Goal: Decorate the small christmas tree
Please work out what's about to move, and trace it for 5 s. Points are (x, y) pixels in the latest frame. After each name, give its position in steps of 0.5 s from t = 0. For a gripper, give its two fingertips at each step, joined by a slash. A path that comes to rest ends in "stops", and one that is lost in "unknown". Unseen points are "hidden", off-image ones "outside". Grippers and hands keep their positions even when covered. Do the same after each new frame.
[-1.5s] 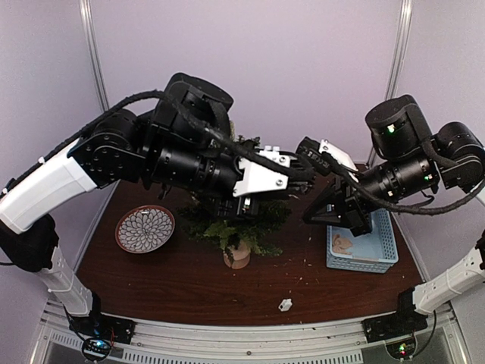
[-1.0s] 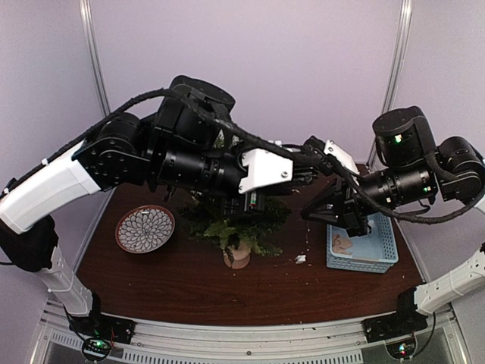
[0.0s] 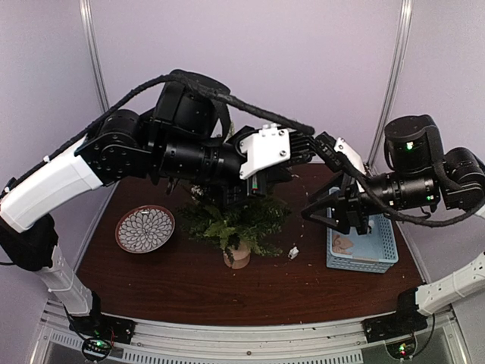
fairy light string with white battery box: (298, 224) (296, 222) (294, 219) (294, 216) (295, 213) (300, 206) (303, 198) (306, 198) (300, 196) (301, 183) (289, 168)
robot's left gripper: (289, 177)/(289, 177) (287, 174)/(287, 174) (286, 167)/(286, 167) (287, 158)/(287, 158) (288, 156)/(288, 156) (286, 153)/(286, 153) (256, 169)/(256, 169) (280, 181)/(280, 181) (266, 192)/(266, 192) (260, 223)/(260, 223) (231, 209)/(231, 210)
robot's right gripper: (303, 215)/(309, 200) (310, 221)/(324, 192) (328, 236)/(342, 209) (298, 257)/(309, 234) (290, 250)/(299, 234) (289, 240)/(289, 240) (313, 210)/(314, 210) (314, 195)/(314, 194) (322, 180)/(322, 180) (315, 160)/(315, 160) (310, 140)/(311, 140)

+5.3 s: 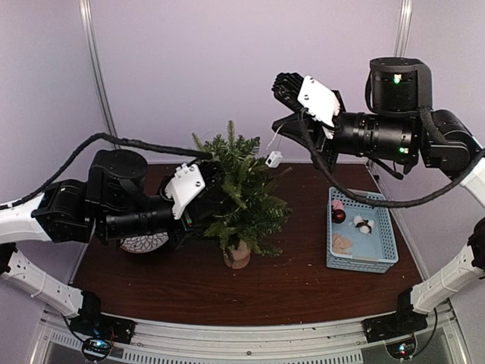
fairy light string with white battery box: (268, 158) (261, 151) (244, 158) (244, 159) (246, 162) (247, 166) (243, 174) (241, 178) (239, 183) (248, 177) (289, 153)
robot's left gripper: (220, 205)/(220, 205) (203, 174)/(213, 195) (222, 152)/(232, 176) (176, 130)/(187, 152) (241, 136)/(254, 158) (245, 146)/(246, 149) (223, 129)/(223, 129) (226, 134)/(226, 134) (222, 132)/(222, 132) (227, 141)/(227, 141) (292, 157)/(292, 157)
robot's right gripper: (276, 127)/(276, 126) (267, 112)/(267, 112) (247, 126)/(247, 125) (247, 127)/(247, 127) (242, 131)/(242, 130) (242, 136)/(242, 136) (243, 164)/(251, 136) (243, 159)/(248, 140) (233, 167)/(237, 153) (234, 160)/(234, 160) (299, 122)/(299, 122)

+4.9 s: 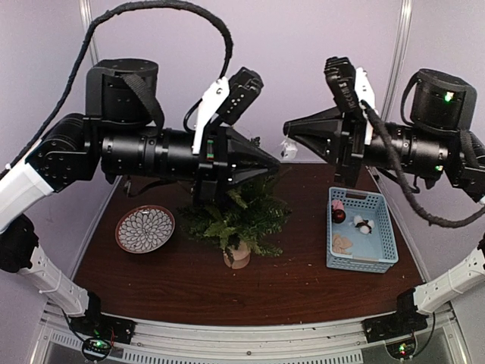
fairy light string with white battery box: (284, 153) (310, 150) (329, 155) (350, 152) (365, 155) (377, 154) (380, 156) (362, 158) (332, 174) (324, 184) (322, 186)
robot's left gripper: (277, 166)/(277, 166) (314, 141)/(314, 141) (322, 179)/(322, 179) (359, 179)/(359, 179) (371, 178)/(371, 178) (384, 176)/(384, 176) (389, 172)/(389, 172) (340, 163)/(351, 183) (242, 143)/(252, 167) (260, 187)/(263, 202) (248, 188)/(249, 199)
robot's right gripper: (285, 128)/(285, 128) (312, 124)/(312, 123) (324, 132)/(324, 132) (355, 123)/(355, 123) (361, 127)/(361, 127) (370, 126)/(370, 125) (372, 127)/(372, 127) (368, 132)/(368, 132) (364, 133)/(364, 133) (360, 136)/(360, 135) (355, 134)/(355, 134)

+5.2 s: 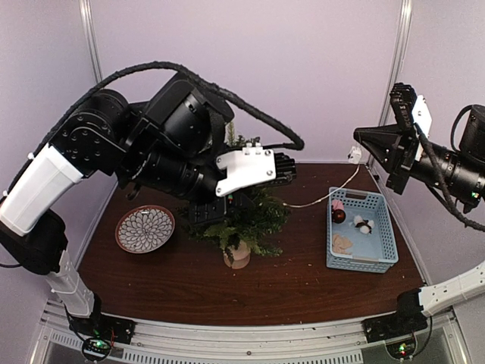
fairy light string with white battery box: (321, 186) (322, 185) (322, 185) (320, 186) (320, 187) (320, 187) (325, 183) (346, 176) (364, 170) (336, 182) (295, 193)
robot's left gripper: (250, 194)/(251, 207) (252, 205)/(252, 210) (260, 195)/(260, 204) (262, 192)/(261, 210) (276, 190)/(276, 200) (261, 185)/(261, 201) (271, 194)/(270, 206) (291, 195)/(291, 195) (317, 200)/(317, 200) (294, 226)/(294, 226) (247, 231)/(247, 235)
robot's right gripper: (356, 133)/(356, 133) (356, 133)/(356, 133) (356, 133)/(356, 132) (352, 134)/(352, 134) (352, 133)/(352, 133) (352, 133)/(352, 133) (352, 133)/(353, 133) (353, 132)/(353, 132) (363, 128)/(363, 128) (349, 136)/(349, 136) (298, 134)/(298, 134)

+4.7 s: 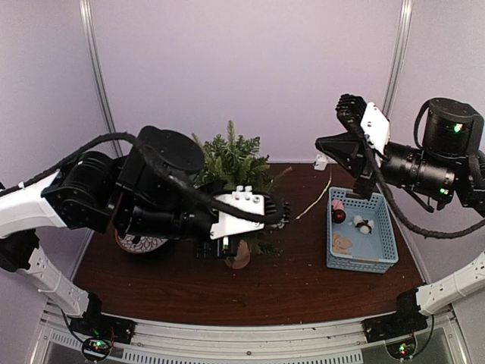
fairy light string with white battery box: (311, 192) (282, 193) (265, 194) (257, 194) (252, 194) (249, 194) (239, 192) (226, 192) (211, 191) (203, 194) (209, 204)
robot's left gripper: (262, 227)/(262, 227) (243, 223)/(246, 248) (192, 169)/(202, 197) (244, 159)/(256, 191) (248, 142)/(259, 162) (255, 149)/(263, 165) (251, 159)/(253, 164) (185, 144)/(188, 148) (138, 154)/(142, 156) (145, 186)/(148, 188) (139, 210)/(142, 212)
robot's right gripper: (318, 143)/(318, 143) (285, 135)/(285, 135) (269, 138)/(269, 138) (256, 147)/(256, 147) (253, 145)/(253, 145) (251, 147)/(251, 147) (250, 152)/(250, 151) (244, 187)/(257, 129) (257, 164)/(278, 112) (277, 149)/(301, 104) (274, 170)/(286, 138)

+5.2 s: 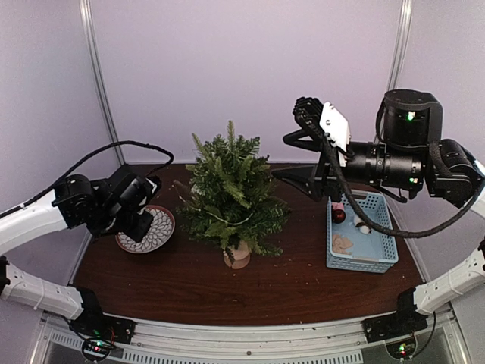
fairy light string with white battery box: (211, 209) (214, 205) (216, 200) (219, 196) (221, 194) (224, 192) stops
robot's left gripper: (142, 219)/(145, 221) (142, 217)/(145, 218) (169, 178)/(171, 179) (193, 148)/(195, 150) (219, 136)/(220, 138) (228, 137)/(229, 139) (229, 140)/(232, 148) (206, 134)/(212, 148) (166, 130)/(180, 147) (143, 163)/(167, 170) (143, 177)/(167, 179)
robot's right gripper: (274, 172)/(285, 140) (275, 171)/(286, 140) (283, 164)/(295, 134) (290, 161)/(303, 132) (300, 144)/(314, 127) (297, 139)/(310, 129) (294, 139)/(306, 129) (294, 140)/(306, 129) (298, 139)/(314, 129) (334, 166)/(354, 165) (344, 223)/(356, 222)

